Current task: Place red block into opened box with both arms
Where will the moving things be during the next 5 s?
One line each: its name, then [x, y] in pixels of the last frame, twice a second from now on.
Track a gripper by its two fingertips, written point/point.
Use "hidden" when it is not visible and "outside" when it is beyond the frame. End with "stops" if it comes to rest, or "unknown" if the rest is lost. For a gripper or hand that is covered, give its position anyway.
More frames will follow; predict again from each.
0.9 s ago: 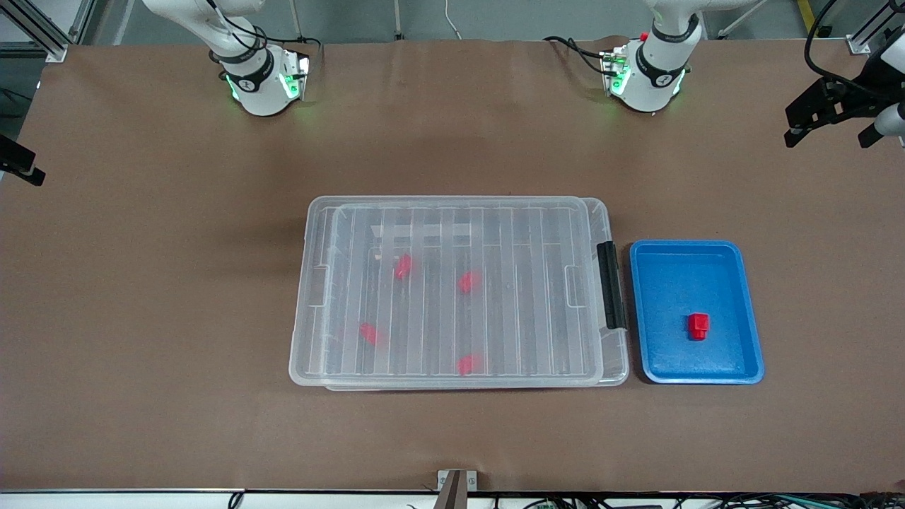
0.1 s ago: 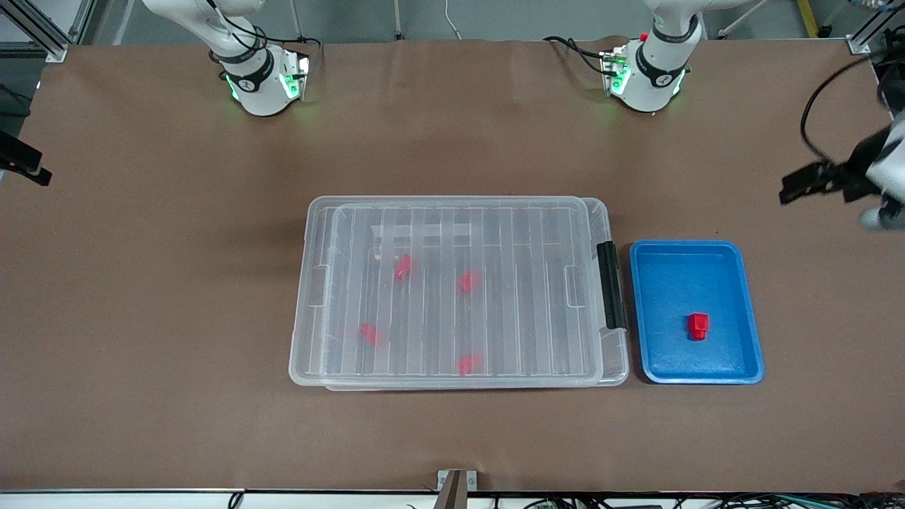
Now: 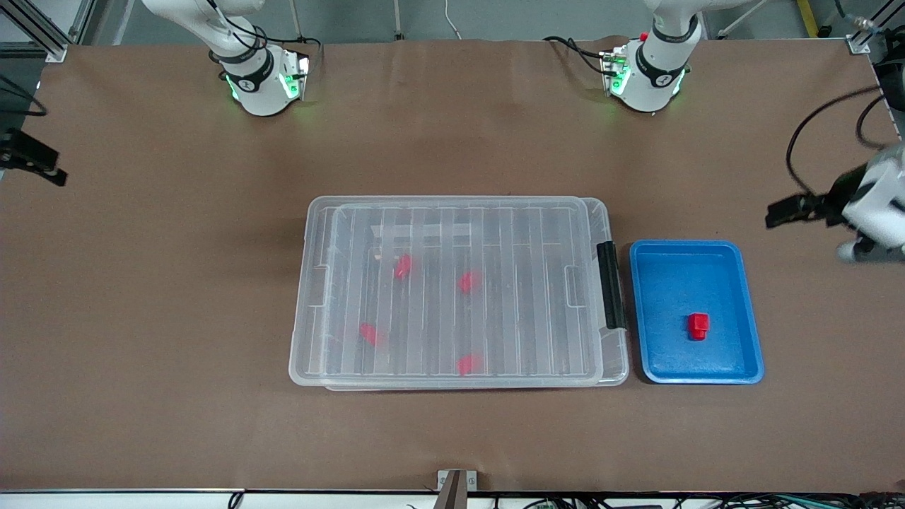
clear plastic box lid: [447, 291] [447, 291] [447, 291] [443, 291] [418, 292] [373, 294] stops
red block: [699, 327] [699, 327] [699, 327] [704, 328] [717, 322] [715, 300] hidden hidden hidden hidden [540, 287]
robot's left gripper: [770, 222]/[826, 220] [721, 295]/[763, 292] [686, 321]/[720, 319] [689, 331]/[705, 330] [720, 327]/[736, 326] [675, 298]/[692, 297] [568, 273]/[584, 270] [544, 285]/[559, 282] [531, 291]/[545, 289] [525, 295]/[557, 290] [548, 281]/[589, 274]
robot's right gripper: outside/[62, 181] [180, 227]/[236, 218] [280, 288]/[324, 276] [280, 296]/[322, 284] [238, 304]/[282, 291] [188, 302]/[233, 290] [148, 293]/[200, 288] [17, 223]/[77, 229] outside/[52, 202] stops

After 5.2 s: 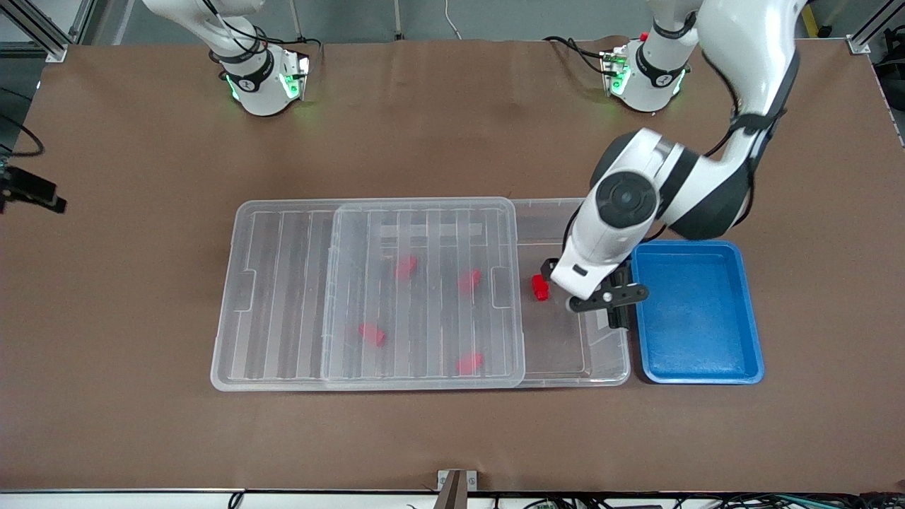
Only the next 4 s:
clear plastic box lid: [371, 294] [371, 294] [380, 294] [411, 292] [440, 291] [450, 291] stops
robot's left gripper: [556, 278]/[600, 270] [653, 259]/[710, 251] [756, 210]/[824, 208] [784, 162]/[852, 161] [760, 151]/[829, 153] [759, 152]/[827, 154] stops
robot's right gripper: [4, 208]/[62, 208] [158, 277]/[170, 275] [219, 290]/[219, 290] [262, 286]/[262, 285] [304, 283]/[304, 283] [291, 292]/[302, 288] [136, 272]/[186, 273] [5, 186]/[65, 186] outside/[48, 184]

